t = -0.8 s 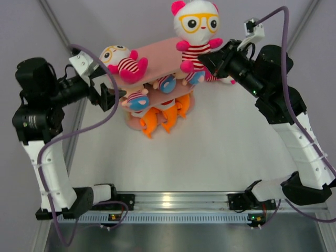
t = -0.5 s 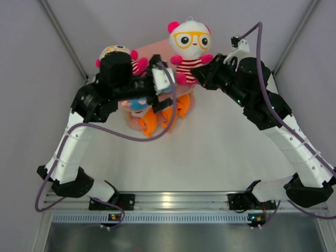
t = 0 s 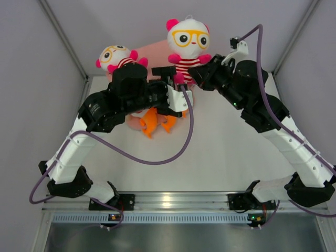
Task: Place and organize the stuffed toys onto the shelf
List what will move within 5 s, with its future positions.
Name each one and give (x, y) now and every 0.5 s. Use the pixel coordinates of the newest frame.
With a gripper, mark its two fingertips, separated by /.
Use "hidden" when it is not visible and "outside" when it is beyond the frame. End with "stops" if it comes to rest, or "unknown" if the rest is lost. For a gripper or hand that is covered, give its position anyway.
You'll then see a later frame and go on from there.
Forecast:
white and pink panda plush with glasses: (189, 50) (182, 53) (169, 48) (161, 46) (154, 48) (151, 50) stops
white and pink panda plush with glasses: hidden hidden (220, 74) (220, 74) (220, 74) (220, 74) (220, 74) (220, 73) (221, 91) (211, 119) (205, 133)
robot's left gripper: (176, 73)/(180, 98) (179, 80)/(179, 81) (168, 50)/(168, 50) (164, 50)/(164, 50) (153, 52)/(153, 53) (148, 53)/(163, 70) (141, 62)/(159, 82) (140, 75)/(156, 95) (143, 89)/(154, 108) (162, 129)/(160, 153) (193, 138)/(182, 160)
robot's right gripper: (190, 69)/(191, 70) (186, 72)/(187, 72) (192, 61)/(208, 62) (204, 69)/(220, 70) (216, 78)/(231, 80) (222, 76)/(238, 80) (233, 80)/(242, 89) (227, 71)/(233, 82) (239, 85)/(239, 86) (228, 113)/(229, 113) (211, 122)/(212, 122)

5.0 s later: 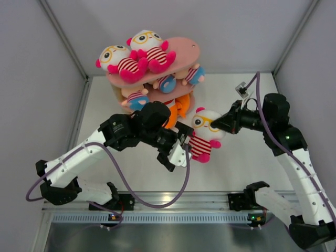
white and pink panda plush with glasses: (205, 134) (205, 133) (208, 127) (224, 117) (235, 79) (207, 41) (191, 41) (184, 41) stops
robot's left gripper: (193, 138)/(182, 160) (193, 138)/(182, 158) (194, 144)/(194, 144) (217, 114)/(217, 114) (226, 77)/(226, 77) (206, 44)/(206, 44) (189, 54)/(189, 54) (180, 53)/(181, 53) (175, 43)/(182, 58) (152, 74)/(164, 92) (120, 130)/(131, 145)
robot's right gripper: (212, 123)/(212, 122) (211, 121)/(212, 121) (212, 116)/(212, 115) (229, 113)/(247, 112) (276, 112)/(302, 119) (274, 114)/(300, 121) (271, 115)/(297, 121) (271, 116)/(297, 122) (269, 116)/(295, 121) (255, 125)/(278, 129) (248, 125)/(270, 128)

